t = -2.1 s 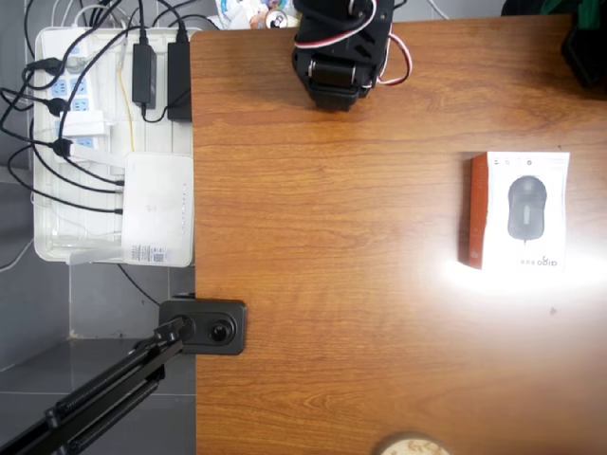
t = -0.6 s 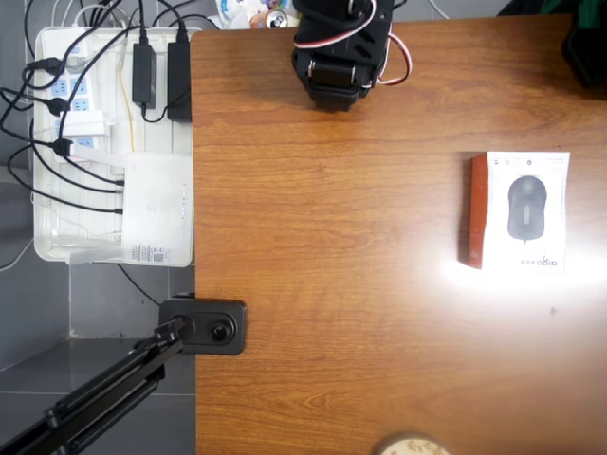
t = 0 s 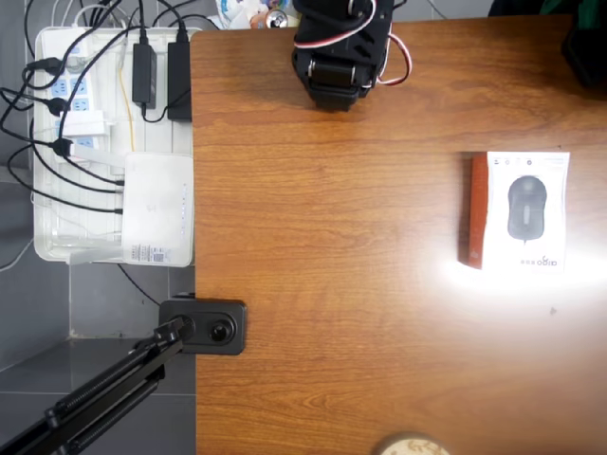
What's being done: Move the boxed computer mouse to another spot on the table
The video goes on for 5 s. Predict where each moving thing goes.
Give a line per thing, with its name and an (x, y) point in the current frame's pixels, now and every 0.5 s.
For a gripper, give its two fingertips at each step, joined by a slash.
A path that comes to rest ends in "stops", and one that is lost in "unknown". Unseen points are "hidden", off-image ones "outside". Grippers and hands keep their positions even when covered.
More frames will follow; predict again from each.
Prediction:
boxed computer mouse: (520, 211) (520, 211) (520, 211) (520, 211) (520, 211) (520, 211) (520, 211) (520, 211) (512, 212) (505, 212) (497, 214)
black robot gripper: (330, 102)/(334, 95) (330, 102)/(334, 95) (330, 102)/(334, 95) (382, 136)/(405, 135) (447, 178)/(494, 185) (492, 209)/(567, 224) (472, 202)/(577, 219) (512, 205)/(584, 220) (486, 200)/(572, 218) (459, 195)/(559, 216) (448, 195)/(546, 216)

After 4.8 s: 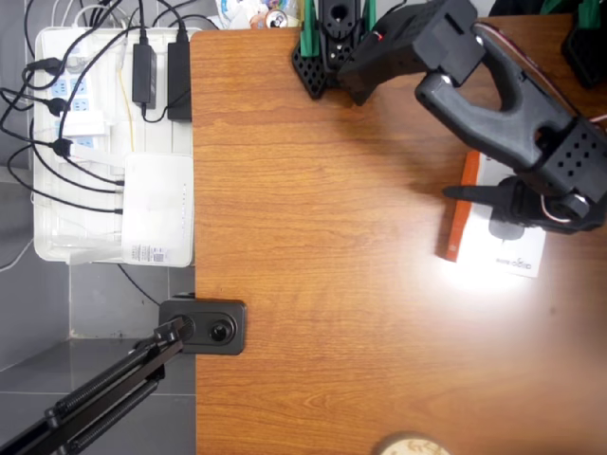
boxed computer mouse: (501, 212) (473, 216) (366, 214) (279, 209) (276, 189) stops
black robot gripper: (443, 191)/(552, 214) (437, 203)/(515, 214) (358, 224)/(389, 194) (292, 242)/(287, 179) (278, 250)/(283, 183) (246, 209)/(261, 145) (297, 137)/(305, 109) (330, 103)/(333, 96) stops

